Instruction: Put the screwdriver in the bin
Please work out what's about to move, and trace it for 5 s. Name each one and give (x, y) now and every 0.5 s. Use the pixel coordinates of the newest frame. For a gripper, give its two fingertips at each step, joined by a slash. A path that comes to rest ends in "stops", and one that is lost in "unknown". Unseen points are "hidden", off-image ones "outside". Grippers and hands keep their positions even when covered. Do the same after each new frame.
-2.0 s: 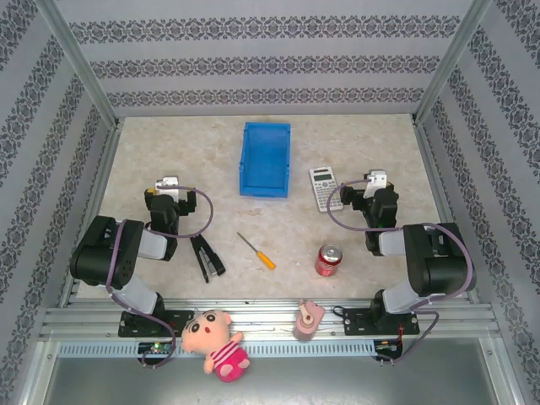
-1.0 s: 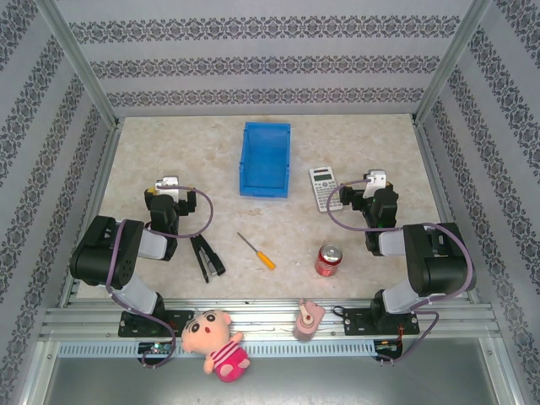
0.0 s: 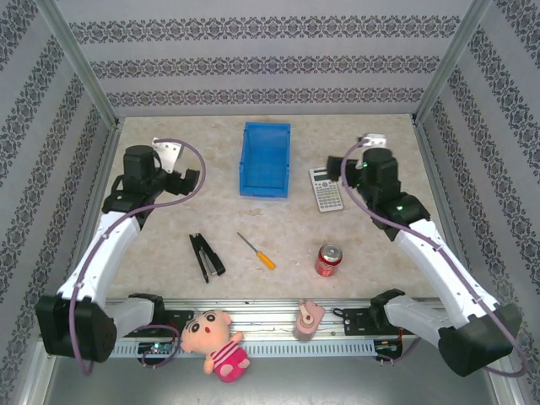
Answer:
orange-handled screwdriver: (256, 251) (256, 251) hidden hidden hidden hidden hidden hidden (260, 181) hidden hidden
left gripper: (160, 167)/(197, 172) (157, 186)/(187, 199) (164, 192)/(193, 207) (165, 192)/(194, 206) (163, 191)/(192, 205) (163, 192)/(192, 205) (161, 193)/(190, 205) (157, 193)/(187, 204) stops
right gripper: (331, 158)/(373, 160) (264, 246)/(285, 224) (256, 266)/(272, 249) (254, 268)/(271, 251) (254, 267)/(269, 252) (258, 262)/(266, 255) (260, 246)/(266, 241) (261, 222)/(267, 218) (262, 198)/(268, 195) (261, 186)/(268, 183) (260, 177)/(267, 175)

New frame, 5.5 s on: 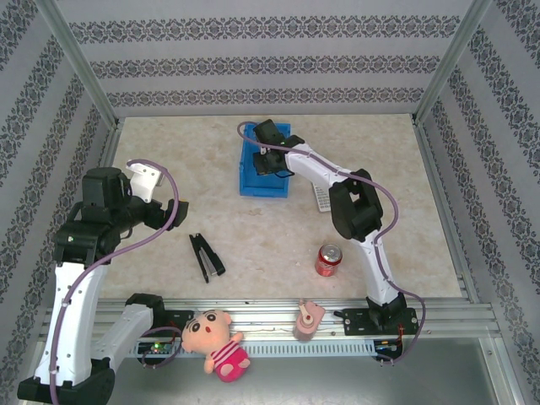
left gripper: (155, 193)/(187, 203) (155, 193)/(187, 203) (155, 193)/(187, 203) (155, 193)/(187, 202) (155, 192)/(187, 202) (152, 191)/(183, 200) (154, 186)/(188, 192) (151, 188)/(189, 192) (149, 189)/(189, 191) (142, 198)/(186, 196) (142, 198)/(186, 195)
right gripper: (259, 169)/(266, 167) (256, 170)/(263, 169) (254, 172)/(266, 170) (252, 172)/(272, 167) (254, 152)/(278, 147) (265, 152)/(295, 142) (310, 154)/(352, 152) (335, 166)/(379, 168) (359, 178)/(407, 183) (354, 188)/(402, 190) (348, 186)/(392, 186)

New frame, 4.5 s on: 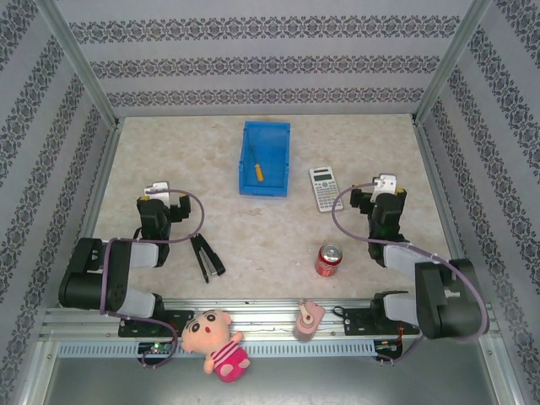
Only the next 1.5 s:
right gripper: (354, 188)/(402, 190) (348, 186)/(392, 186) stops

